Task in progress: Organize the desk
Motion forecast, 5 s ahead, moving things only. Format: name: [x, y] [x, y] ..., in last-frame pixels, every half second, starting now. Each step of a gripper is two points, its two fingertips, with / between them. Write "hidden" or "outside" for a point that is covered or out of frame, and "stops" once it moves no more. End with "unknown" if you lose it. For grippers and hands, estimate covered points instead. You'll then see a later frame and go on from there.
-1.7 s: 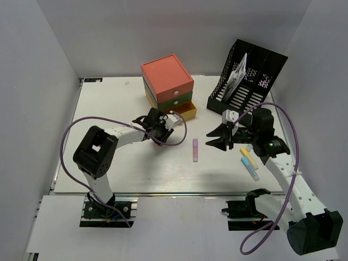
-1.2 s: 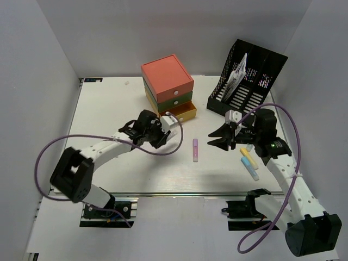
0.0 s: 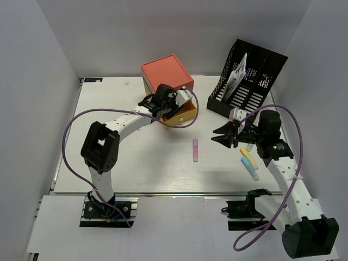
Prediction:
pink highlighter: [195, 150] [195, 150] [195, 150] [195, 150] [194, 148] [191, 146] [181, 134] hidden hidden hidden [179, 111]
robot's left gripper: [169, 105]/[173, 112] [181, 109]/[182, 110] [190, 144]/[201, 146] [188, 147]/[200, 148] [190, 148]/[196, 148] [187, 147]/[191, 149] [183, 128]/[185, 132] [179, 107]/[181, 111] [178, 106]/[180, 110] [175, 99]/[181, 111] [170, 114]/[170, 114]
robot's right gripper: [211, 137]/[212, 131] [216, 126]/[216, 126] [231, 119]/[232, 118] [236, 118]/[237, 117] [237, 118]/[238, 117] [237, 117]/[238, 117] [237, 117]/[238, 117] [238, 117]/[239, 117] [238, 117]/[240, 116] [233, 119]/[242, 116] [240, 116]/[245, 114]

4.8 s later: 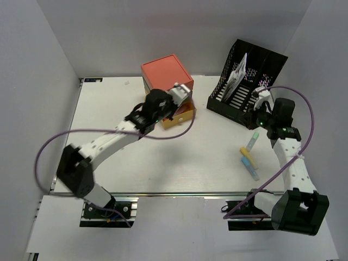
green highlighter: [252, 141] [252, 141] [252, 141] [252, 141] [253, 142] [247, 138] [221, 126] hidden hidden hidden hidden
robot's left gripper: [178, 105]/[178, 105] [149, 128]/[162, 137] [146, 130]/[161, 139] [144, 129]/[160, 137] [142, 128]/[158, 136] [142, 128]/[158, 135] [140, 128]/[156, 136] [141, 135]/[156, 141] [143, 140]/[158, 144] [149, 137]/[161, 142] [161, 134]/[161, 134]
robot's right gripper: [239, 117]/[240, 117] [246, 133]/[252, 131] [248, 141]/[259, 141] [249, 144]/[258, 145] [253, 142]/[257, 142] [252, 139]/[256, 139] [221, 128]/[222, 125] [192, 107]/[192, 103] [176, 107]/[174, 103] [178, 105]/[178, 100] [230, 121]/[231, 120]

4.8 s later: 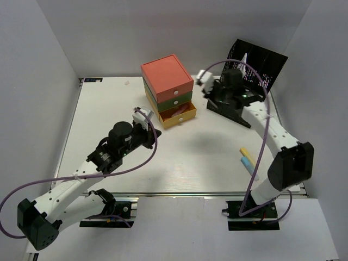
yellow highlighter: [249, 158] [249, 158] [249, 158] [249, 158] [246, 151] [231, 125] hidden hidden hidden [177, 112] [177, 112]
robot's left gripper: [161, 132]/[161, 132] [157, 133]/[163, 137] [156, 132]/[164, 138] [156, 132]/[165, 138] [156, 132]/[164, 138] [153, 131]/[162, 137] [152, 132]/[161, 138] [151, 131]/[160, 137] [154, 133]/[159, 136] [174, 138]/[174, 138] [163, 136]/[173, 142]
robot's right gripper: [207, 98]/[207, 98] [236, 145]/[240, 141] [241, 158]/[250, 150] [242, 154]/[250, 149] [243, 152]/[246, 150] [211, 124]/[211, 119] [178, 113]/[177, 109] [170, 110]/[169, 106] [170, 113]/[169, 107] [201, 94]/[201, 94] [240, 151]/[250, 143]

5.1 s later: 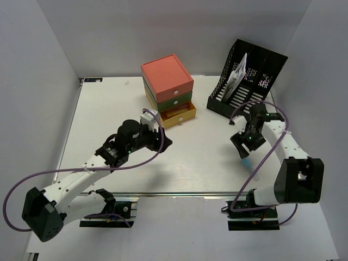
blue highlighter: [250, 169] [250, 168] [251, 167] [247, 158] hidden hidden hidden hidden [175, 114] hidden hidden
yellow drawer: [177, 113] [177, 113] [177, 113] [177, 113] [177, 113] [177, 113] [177, 113] [177, 113] [176, 111] [173, 108] [171, 105]
robot's left gripper: [161, 135]/[172, 141] [158, 132]/[169, 138] [158, 131]/[169, 138] [156, 130]/[168, 137] [156, 129]/[167, 136] [156, 129]/[167, 137] [156, 129]/[167, 136] [156, 129]/[167, 136] [154, 128]/[166, 136] stops
robot's right gripper: [242, 157]/[252, 149] [245, 169]/[254, 162] [246, 166]/[249, 164] [222, 128]/[223, 123] [188, 112]/[186, 108] [169, 106]/[168, 102] [169, 110]/[168, 106] [171, 115]/[169, 106] [178, 127]/[178, 127] [174, 121]/[174, 121] [171, 115]/[171, 115]

